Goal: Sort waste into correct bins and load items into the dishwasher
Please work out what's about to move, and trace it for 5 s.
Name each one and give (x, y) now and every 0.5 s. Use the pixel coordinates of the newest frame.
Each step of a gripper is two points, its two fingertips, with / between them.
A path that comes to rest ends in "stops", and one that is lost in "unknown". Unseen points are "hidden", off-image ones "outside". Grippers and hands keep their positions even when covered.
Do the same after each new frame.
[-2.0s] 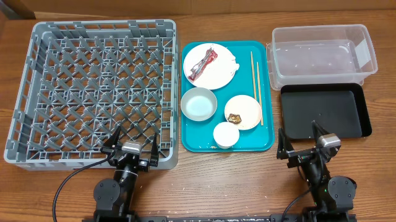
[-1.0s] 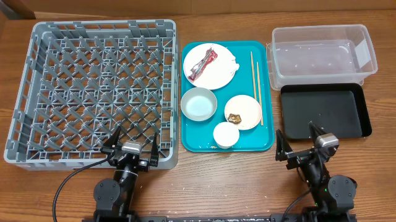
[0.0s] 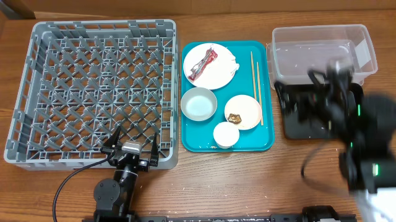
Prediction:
crumpled white napkin: (222, 68) (222, 68) (222, 68) (222, 68) hidden hidden (300, 60) (295, 63) stops
robot's right gripper: (276, 82)/(307, 71) (210, 46)/(235, 43) (208, 63)/(233, 60) (206, 69)/(231, 65) (220, 68)/(220, 68) (251, 31)/(251, 31) (290, 47)/(308, 55) (237, 30)/(261, 39) (199, 55)/(219, 62) (201, 63)/(211, 66) (240, 49)/(240, 49)

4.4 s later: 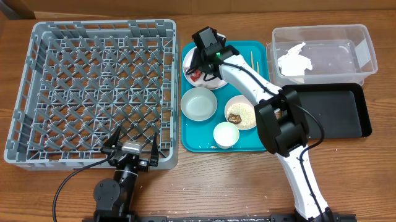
red foil wrapper: (199, 68) hidden hidden (283, 62) (283, 62) (283, 62) (283, 62) (283, 62) hidden (283, 62) (283, 62)
pink bowl: (243, 112) (243, 112) (243, 112) (243, 112) (243, 112) (243, 112) (243, 112) (245, 113) (260, 105) (300, 93) (309, 99)
brown food scrap: (234, 118) (234, 118) (234, 118) (234, 118) (234, 118) (234, 118) (234, 119) (237, 119) (253, 111) (300, 100) hidden
white rice: (243, 115) (243, 115) (243, 115) (243, 115) (243, 115) (243, 115) (243, 115) (245, 116) (260, 108) (304, 100) (320, 114)
robot's right gripper: (197, 61)/(213, 66) (219, 66)/(219, 66) (297, 40)/(308, 49) (279, 35)/(302, 45) (238, 72)/(260, 78) (233, 90)/(244, 94) (226, 98)/(233, 102) (229, 109)/(230, 109) (237, 100)/(237, 100) (295, 75)/(296, 75) (311, 94)/(311, 94)

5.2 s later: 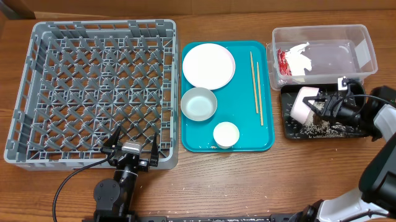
pink bowl: (304, 105) (313, 98) (317, 100) (307, 102) (240, 99) stops
white rice: (318, 125) (311, 120) stops
white cup: (226, 134) (226, 134) (226, 134) (226, 134) (226, 134) (226, 134) (226, 134) (226, 134) (226, 134) (237, 120) (265, 83)
robot's left gripper: (119, 130)/(152, 135) (119, 130)/(152, 135) (119, 130)/(152, 135) (119, 130)/(152, 135) (119, 130)/(152, 135) (119, 130)/(152, 135) (119, 130)/(152, 135) (118, 130)/(151, 134) (116, 132)/(148, 133) (120, 113)/(151, 112) (173, 114)/(186, 98)
robot's right gripper: (303, 100)/(303, 100) (320, 92)/(320, 92) (321, 92)/(320, 92) (299, 89)/(299, 89) (224, 97)/(224, 97) (220, 107)/(231, 106) (240, 88)/(255, 91) (233, 117)/(247, 119) (233, 132)/(245, 132) (240, 137)/(241, 137) (267, 94)/(267, 94)

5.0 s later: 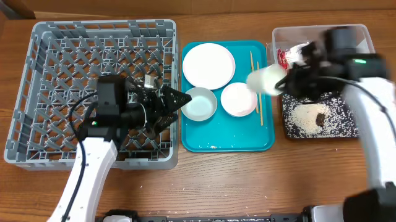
white cup: (267, 80) (221, 91) (195, 101) (175, 87) (154, 67) (139, 71) (142, 123) (150, 143) (153, 147) (153, 148) hidden
robot's left gripper: (175, 116)/(187, 98) (193, 108)/(194, 88) (195, 111)/(194, 91) (195, 106)/(194, 93) (167, 76)/(165, 69) (130, 79)/(134, 63) (126, 133)/(147, 125) (142, 142)/(160, 136) (139, 137)/(163, 130) (193, 96)/(216, 101) (209, 110)/(219, 118)
robot's right gripper: (272, 90)/(272, 90) (230, 94)/(230, 94) (203, 103)/(203, 103) (199, 103)/(200, 103) (238, 81)/(245, 89) (240, 90)/(256, 100) (245, 94)/(264, 104) (246, 95)/(265, 105) (252, 92)/(273, 100) (271, 84)/(301, 91) (272, 86)/(302, 93)

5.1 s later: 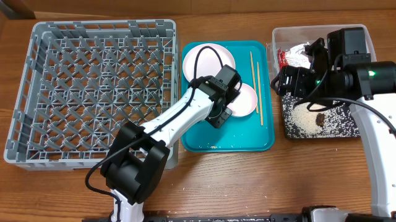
pale grey bowl: hidden hidden hidden (209, 126) (209, 126) (209, 126) (207, 128) (176, 60) (139, 34) (147, 43) (155, 53)
robot's left gripper: (209, 112)/(218, 118) (210, 115)/(216, 119) (218, 140)/(223, 143) (194, 95)/(210, 102) (193, 106)/(205, 115) (194, 111)/(202, 117) (193, 118)/(193, 119) (157, 54)/(157, 54) (128, 37)/(128, 37) (134, 43)/(134, 43) (142, 53)/(156, 57)

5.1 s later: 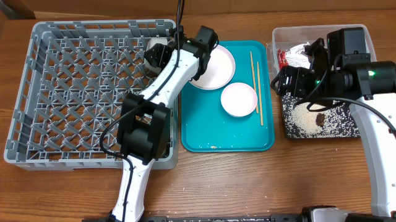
pink bowl: (239, 99) (239, 99) (239, 99) (239, 100) (227, 97) (163, 74) (137, 79) (148, 87) (156, 95) stops
robot's left gripper: (145, 56)/(159, 61) (159, 51)/(188, 58) (222, 94)/(243, 97) (216, 96)/(235, 97) (221, 103)/(221, 103) (132, 67)/(132, 67) (128, 78)/(128, 78) (131, 82)/(132, 82) (149, 99)/(166, 103) (209, 61)/(235, 61) (224, 69)/(245, 74)

